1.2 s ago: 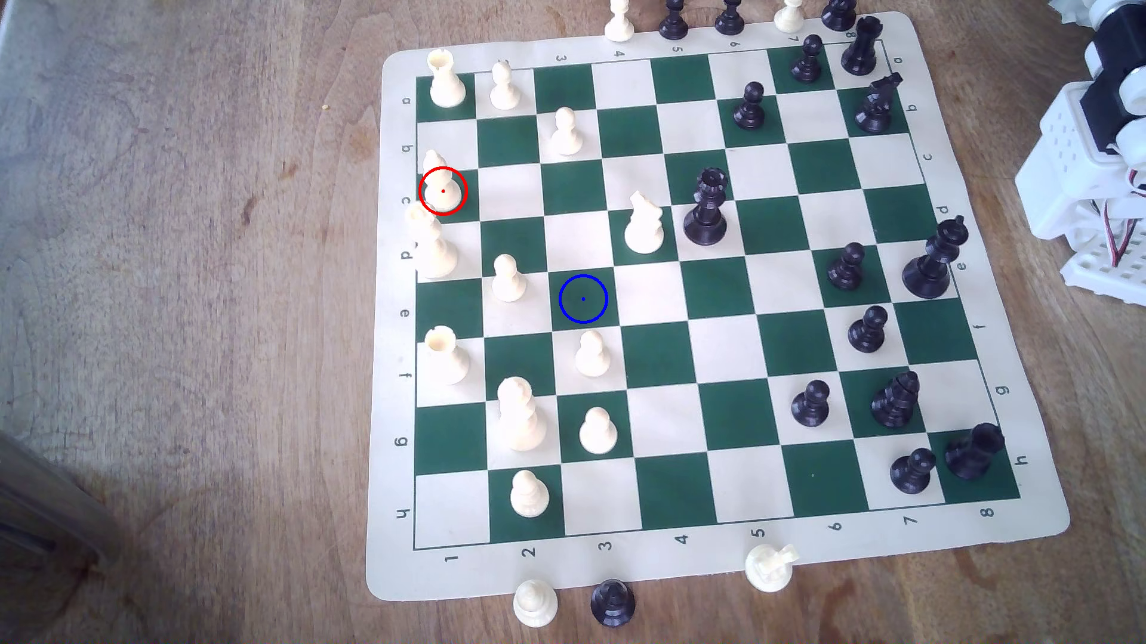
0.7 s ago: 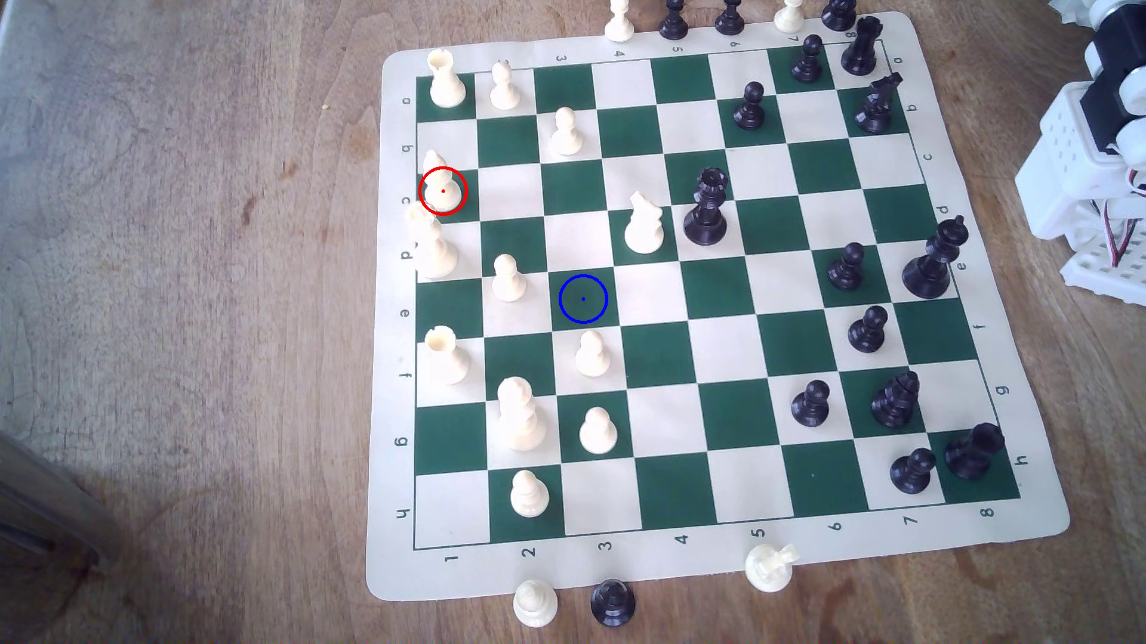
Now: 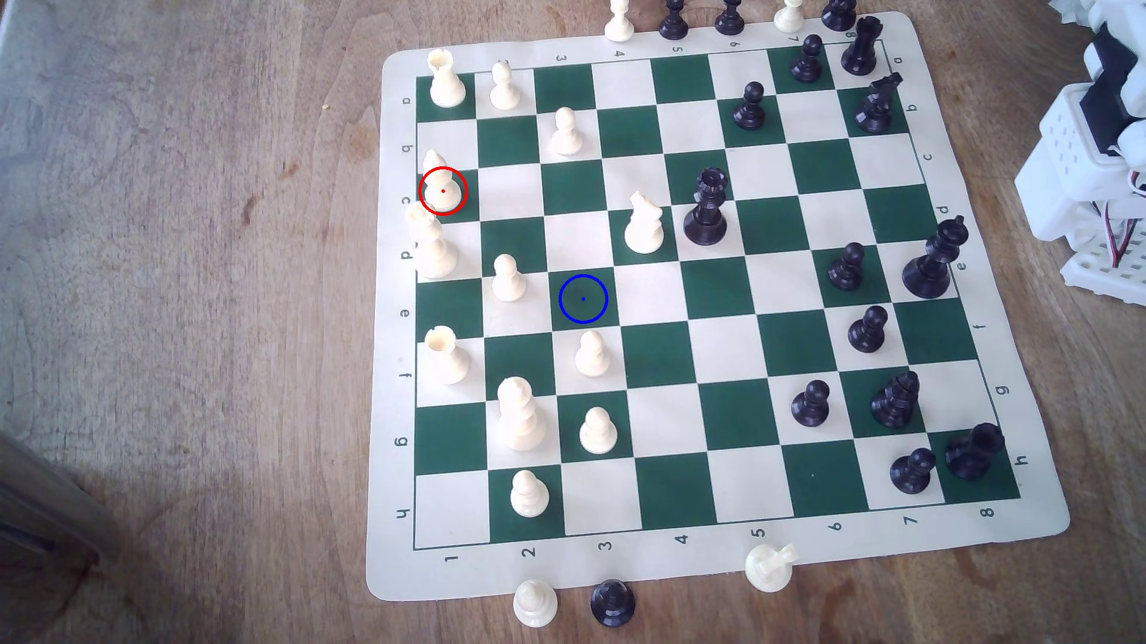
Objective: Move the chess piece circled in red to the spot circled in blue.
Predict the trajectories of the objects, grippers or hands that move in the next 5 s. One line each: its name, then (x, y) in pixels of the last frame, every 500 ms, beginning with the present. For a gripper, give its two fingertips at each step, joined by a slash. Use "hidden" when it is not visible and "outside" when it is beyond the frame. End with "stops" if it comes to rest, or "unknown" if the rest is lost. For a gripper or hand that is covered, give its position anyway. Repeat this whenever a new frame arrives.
white chess bishop: (441, 184) (441, 184) (441, 184) (441, 184) (441, 184) (441, 184) (438, 177) (430, 158) (444, 137) (515, 150) (583, 218)
white gripper with orange tips: outside (725, 52)/(723, 11) (535, 95)/(544, 46) (448, 134)/(464, 98) (418, 150)/(434, 115) (416, 175)/(433, 137) (416, 178)/(431, 140) (409, 163)/(426, 129) (423, 141)/(440, 109) (495, 150)/(511, 115) (566, 222)/(580, 183)

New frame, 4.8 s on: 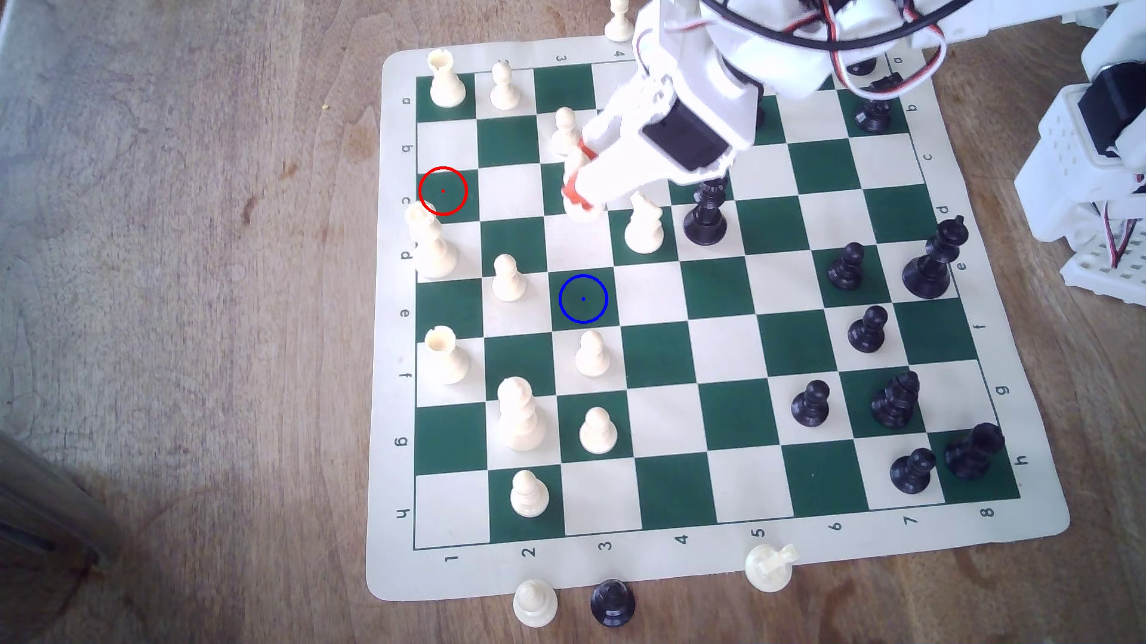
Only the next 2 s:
white chess bishop: (582, 191) (583, 258) (582, 289) stops
white gripper with orange tips: (564, 191)/(580, 154) (569, 269)/(579, 227) (567, 300)/(577, 260) (566, 294)/(574, 255) (564, 304)/(572, 255)

